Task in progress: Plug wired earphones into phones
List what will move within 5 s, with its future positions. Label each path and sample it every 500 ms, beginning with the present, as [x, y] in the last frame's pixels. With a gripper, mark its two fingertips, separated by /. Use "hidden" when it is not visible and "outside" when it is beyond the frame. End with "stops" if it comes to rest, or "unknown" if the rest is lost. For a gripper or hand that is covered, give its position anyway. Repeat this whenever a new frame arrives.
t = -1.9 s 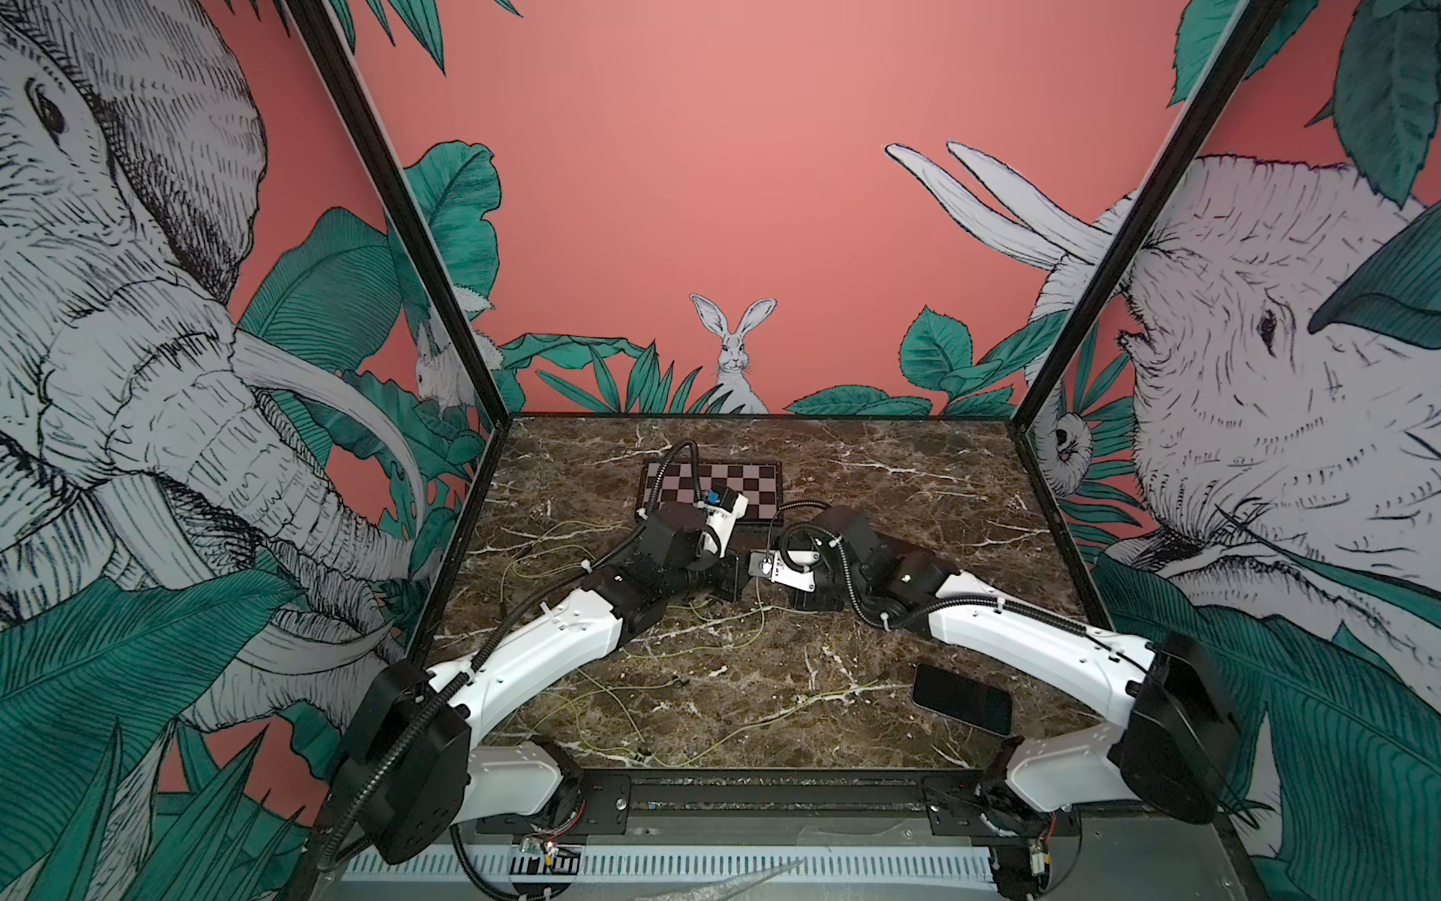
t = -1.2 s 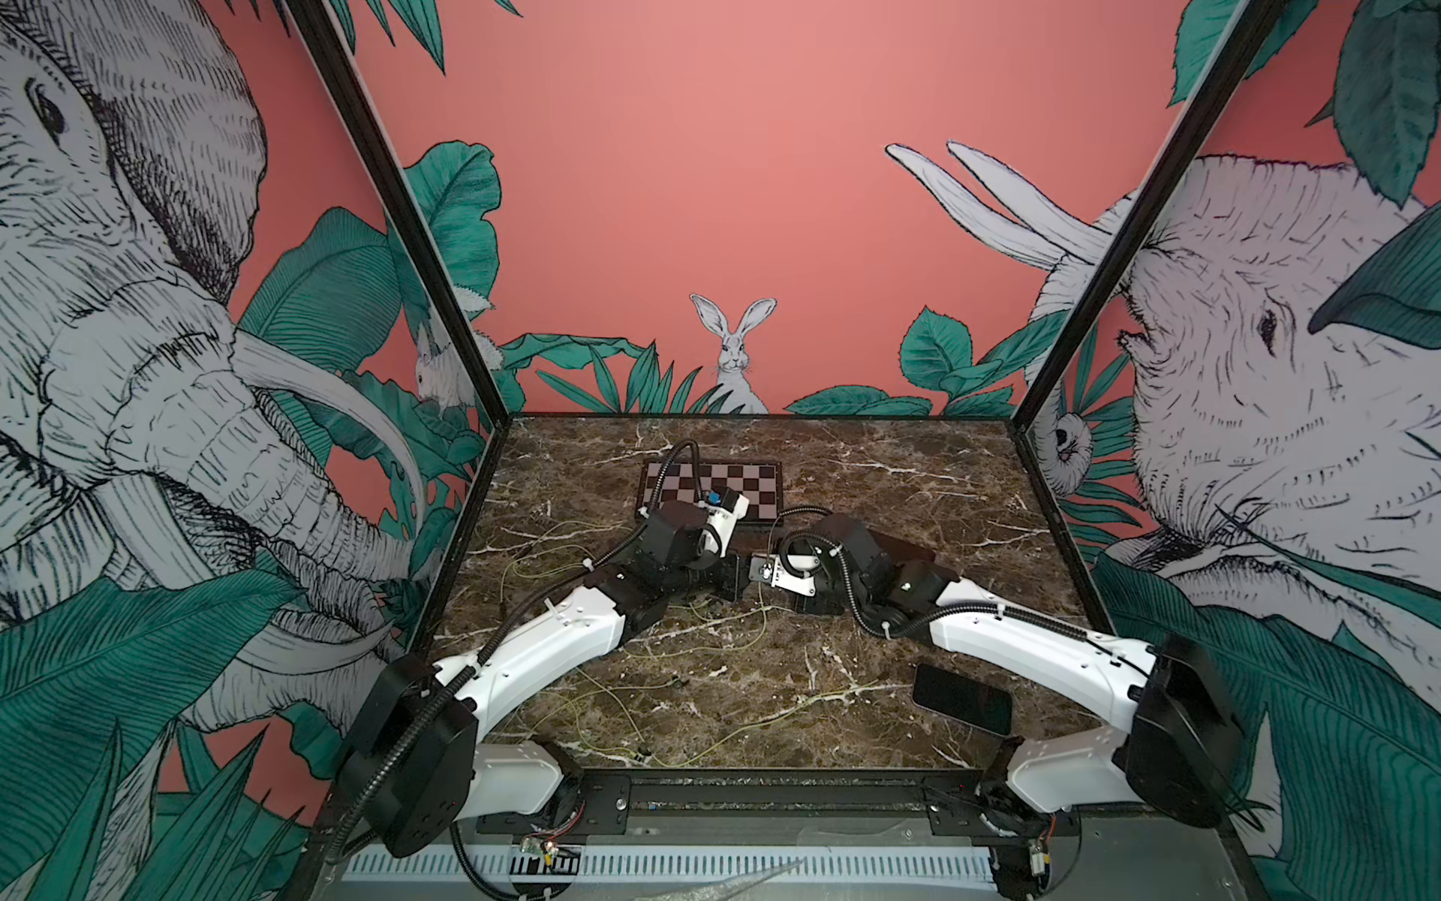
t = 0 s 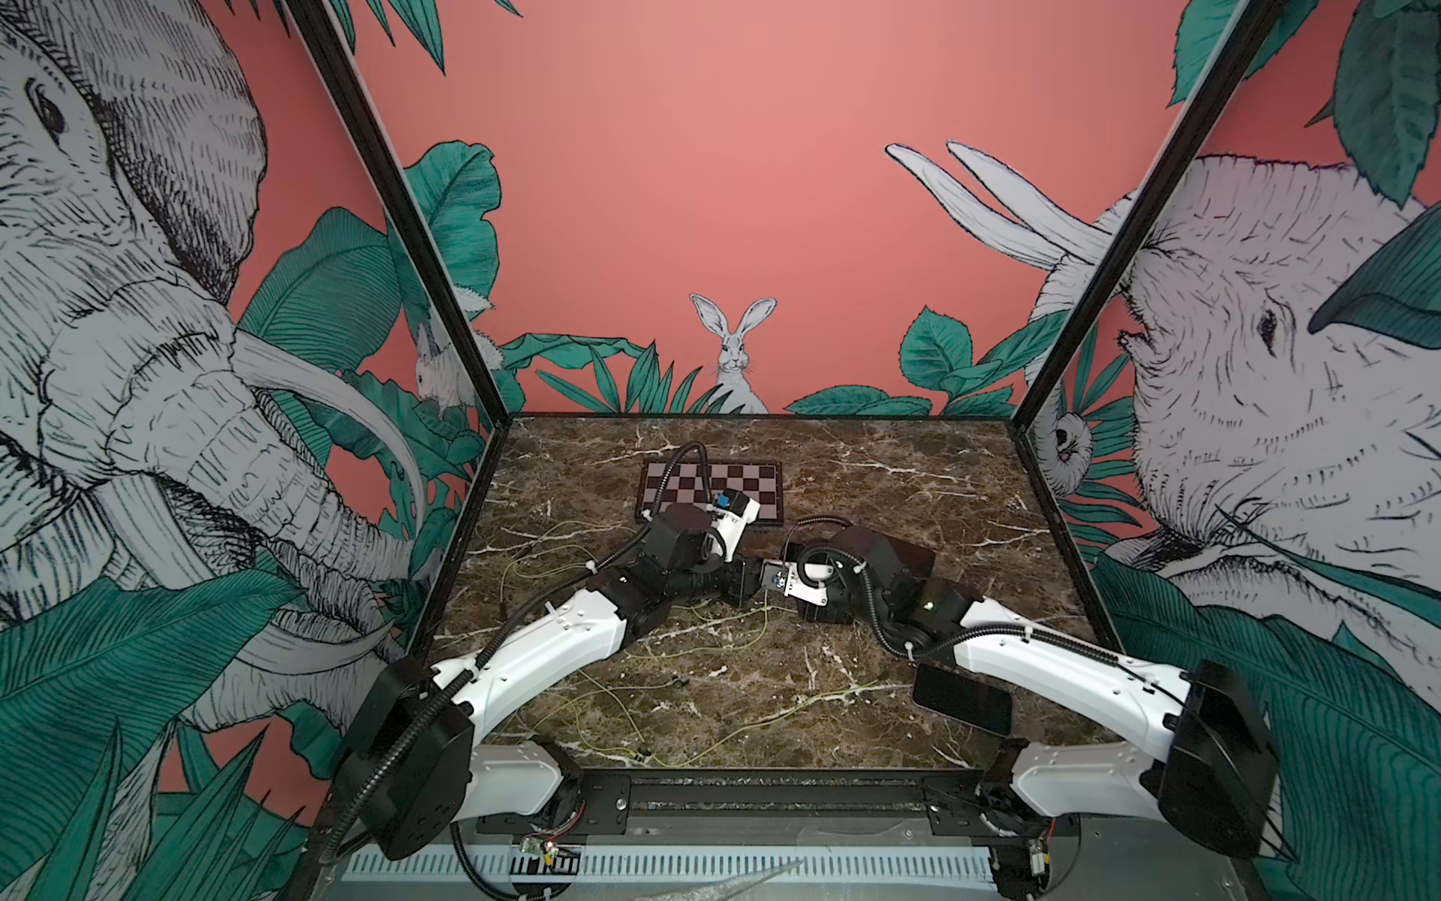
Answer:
black smartphone: [815, 597] [838, 594] [881, 594] [899, 600] stops
left gripper: [772, 570]/[772, 577] [783, 572]/[782, 579] [764, 557]/[760, 569] [757, 552]/[752, 565] [759, 555]/[754, 569] [781, 589]/[772, 603] [823, 669]/[813, 687] [832, 677]/[822, 693] [841, 681]/[833, 694] [842, 675]/[838, 684] [824, 651]/[819, 660]
right gripper: [811, 619]/[817, 583] [835, 616]/[844, 580] [879, 613]/[888, 581] [894, 618]/[903, 585] [895, 621]/[904, 589] [891, 605]/[903, 585] [926, 623]/[935, 604] [913, 631]/[925, 613] [901, 630]/[915, 615] [888, 631]/[902, 617] [863, 645]/[874, 632]

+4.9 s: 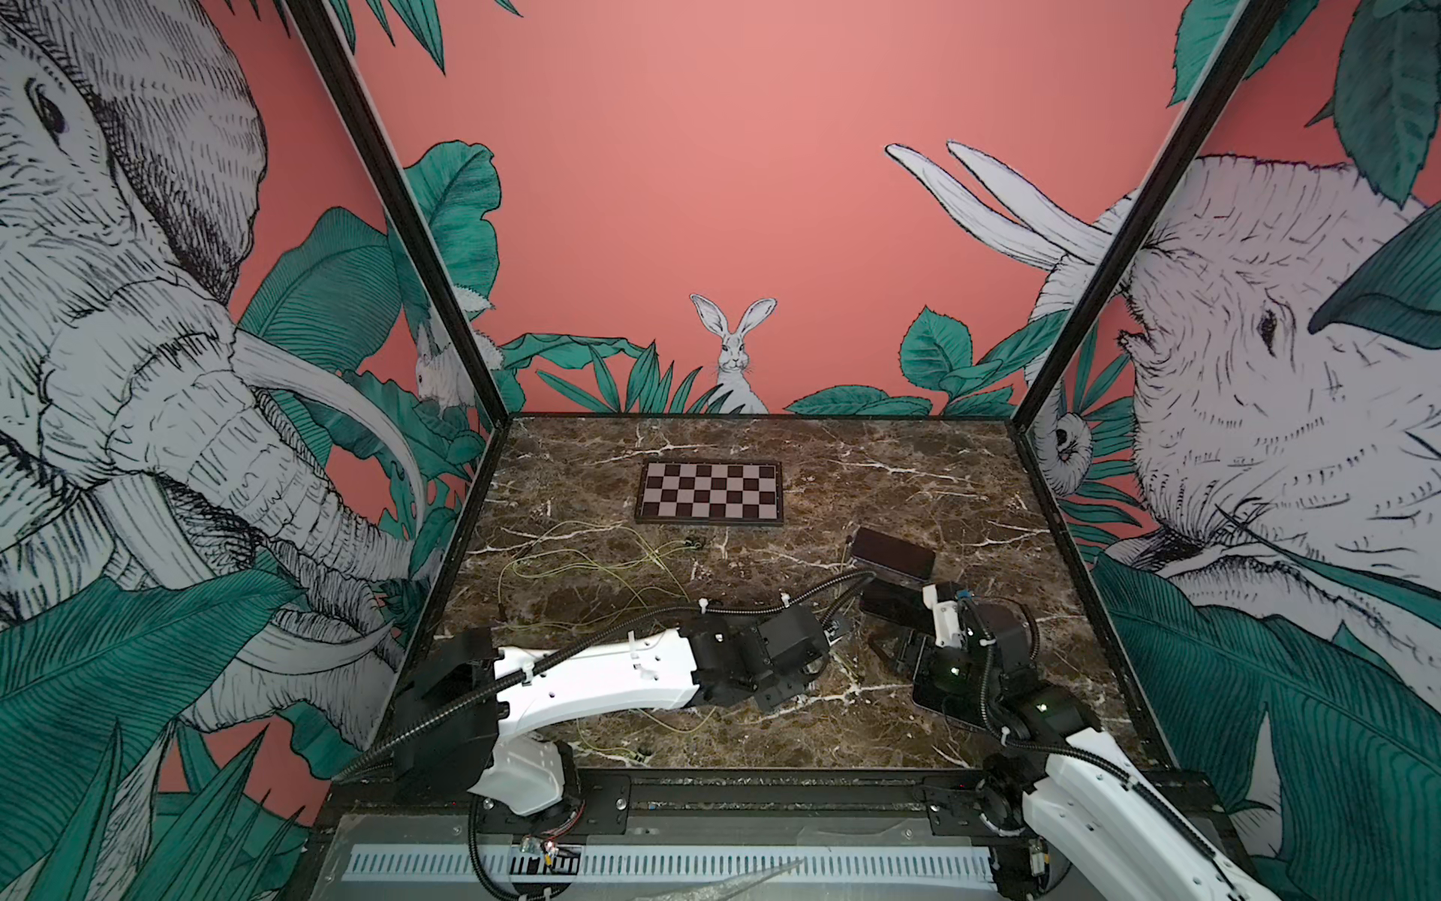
green wired earphones: [673, 710] [673, 701] [673, 696] [676, 692] stops
left gripper: [829, 653]/[824, 662] [793, 635]/[788, 644] [779, 635]/[775, 644] [772, 635]/[770, 644] [772, 637]/[770, 646] [808, 635]/[806, 642] [810, 623]/[807, 630] [835, 606]/[833, 613] [841, 596]/[838, 603] [822, 588]/[820, 595] [769, 598]/[766, 605]
right gripper: [867, 644]/[878, 631] [838, 651]/[844, 642] [815, 640]/[822, 633] [829, 613]/[835, 606] [853, 592]/[860, 586] [856, 592]/[862, 586] [848, 578]/[855, 573] [842, 582]/[849, 576] [839, 578]/[846, 570] [854, 577]/[862, 567] [847, 589]/[854, 574]

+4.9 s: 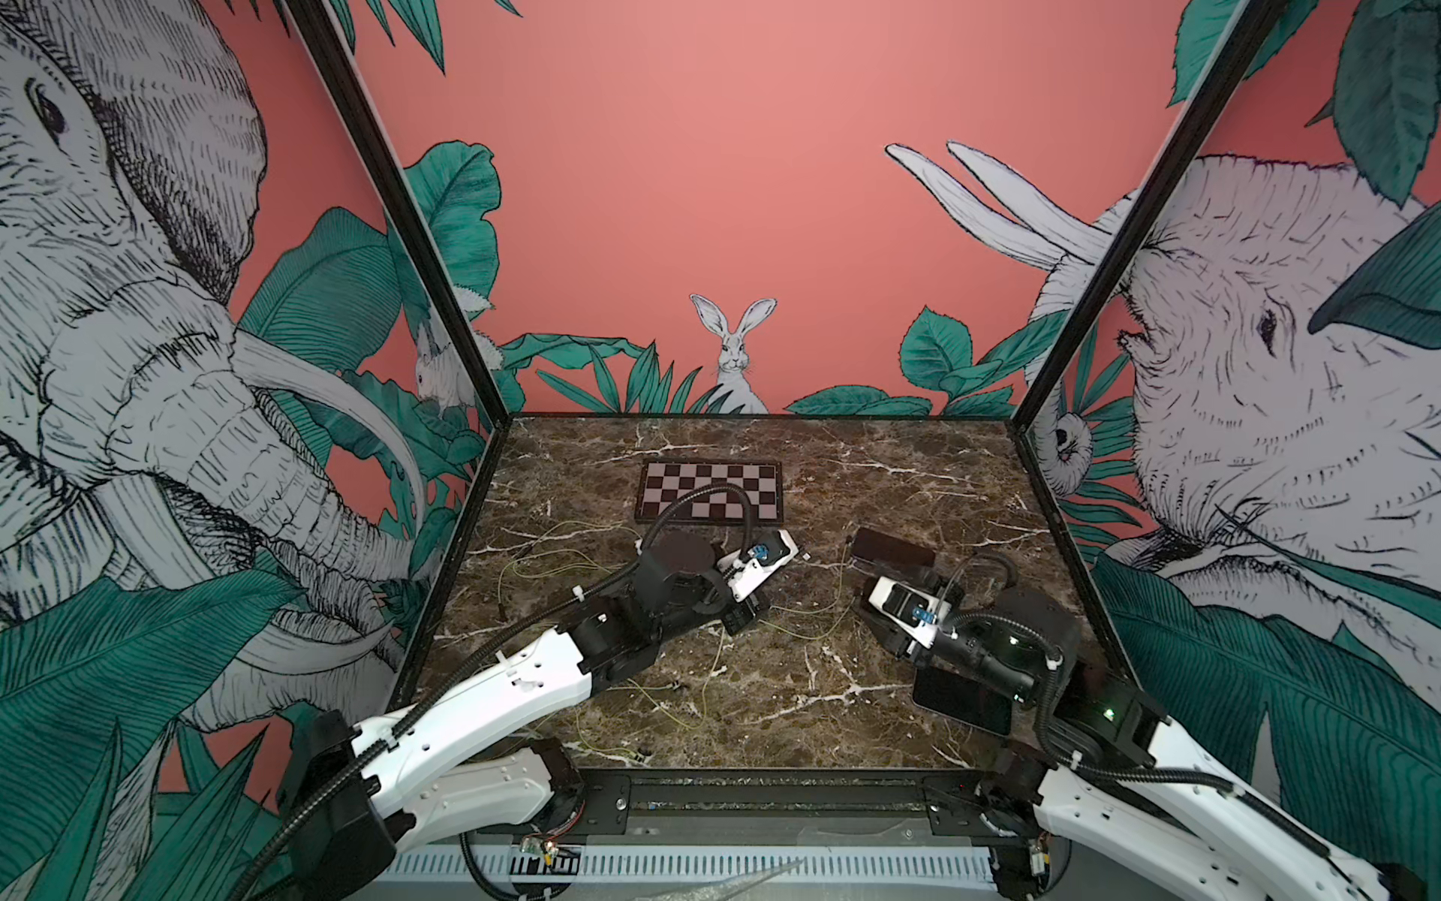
left gripper: [770, 597]/[768, 604] [764, 603]/[761, 610] [761, 604]/[759, 610] [761, 604]/[759, 610] [775, 606]/[772, 613] [806, 608]/[804, 615] [819, 606]/[817, 613] [817, 594]/[815, 600] [815, 581]/[813, 588] [793, 560]/[793, 566] [789, 557]/[789, 564]
right gripper: [856, 595]/[862, 581] [811, 565]/[820, 547] [799, 556]/[804, 550] [799, 556]/[804, 550] [819, 572]/[824, 565] [849, 624]/[853, 608] [847, 631]/[851, 615] [850, 637]/[856, 620] [853, 643]/[861, 625] [897, 698]/[908, 672] [927, 718]/[938, 686]

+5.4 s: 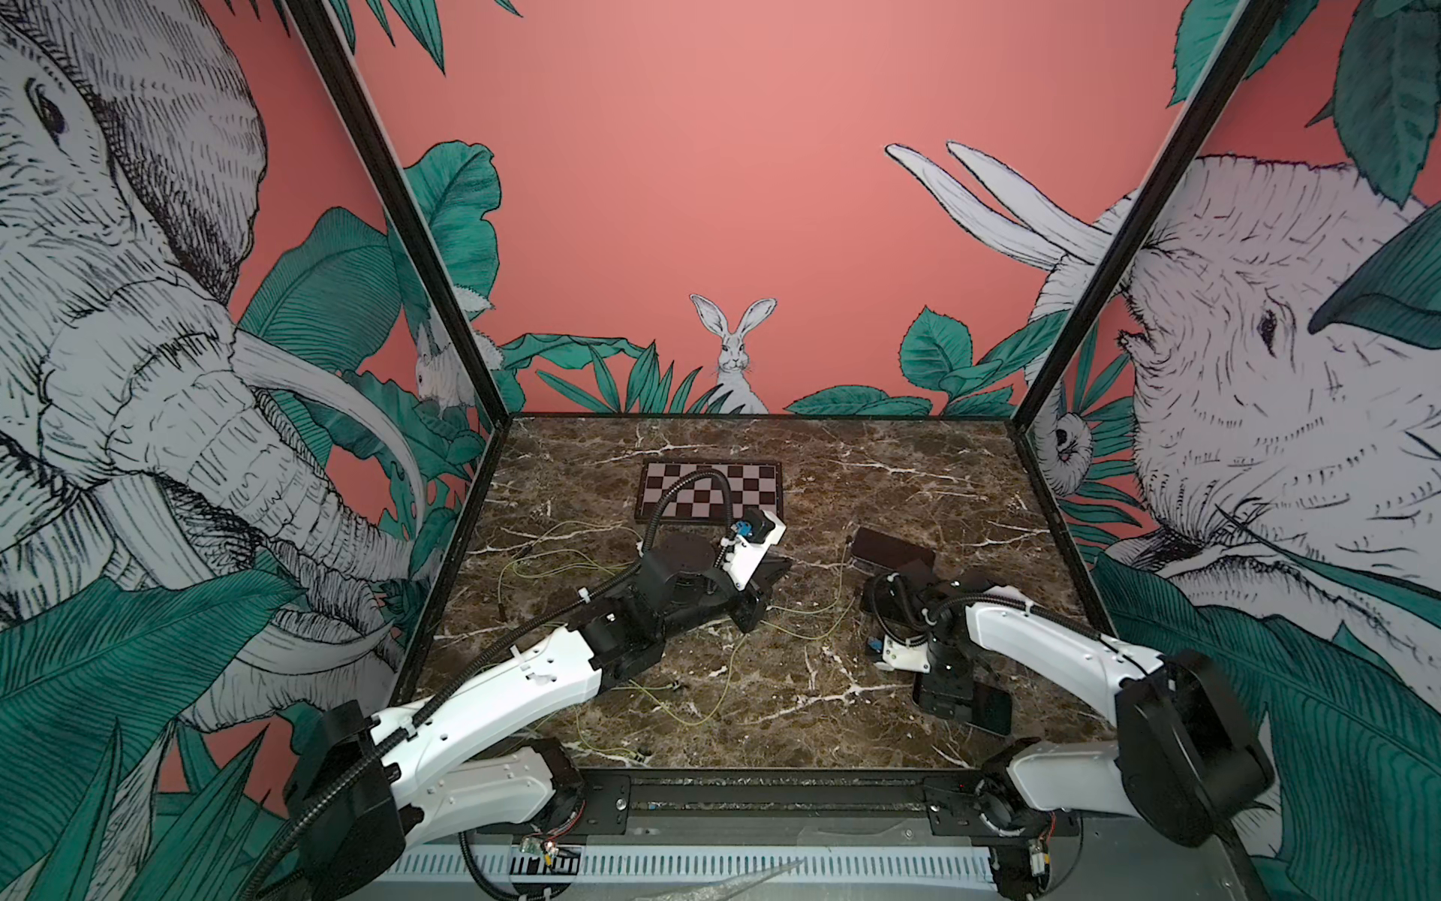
black smartphone: [961, 698] [961, 698] [961, 698] [961, 701] [961, 701] [960, 700] [936, 679] [901, 648] [889, 641] [880, 635] [876, 633]
left gripper: [790, 559]/[790, 565] [793, 559]/[793, 565] [795, 561]/[795, 568] [800, 563]/[800, 570] [801, 563]/[801, 570] [801, 564]/[801, 571] [800, 571]/[799, 578] [807, 583]/[805, 589] [820, 592]/[818, 599] [831, 600]/[829, 607] [829, 601]/[826, 608]
right gripper: [934, 714]/[946, 683] [937, 719]/[948, 683] [937, 721]/[948, 683] [944, 723]/[958, 685] [949, 722]/[961, 685] [951, 720]/[962, 684] [932, 702]/[944, 666] [903, 675]/[917, 639] [893, 668]/[907, 632] [885, 662]/[898, 626] [880, 660]/[894, 624]

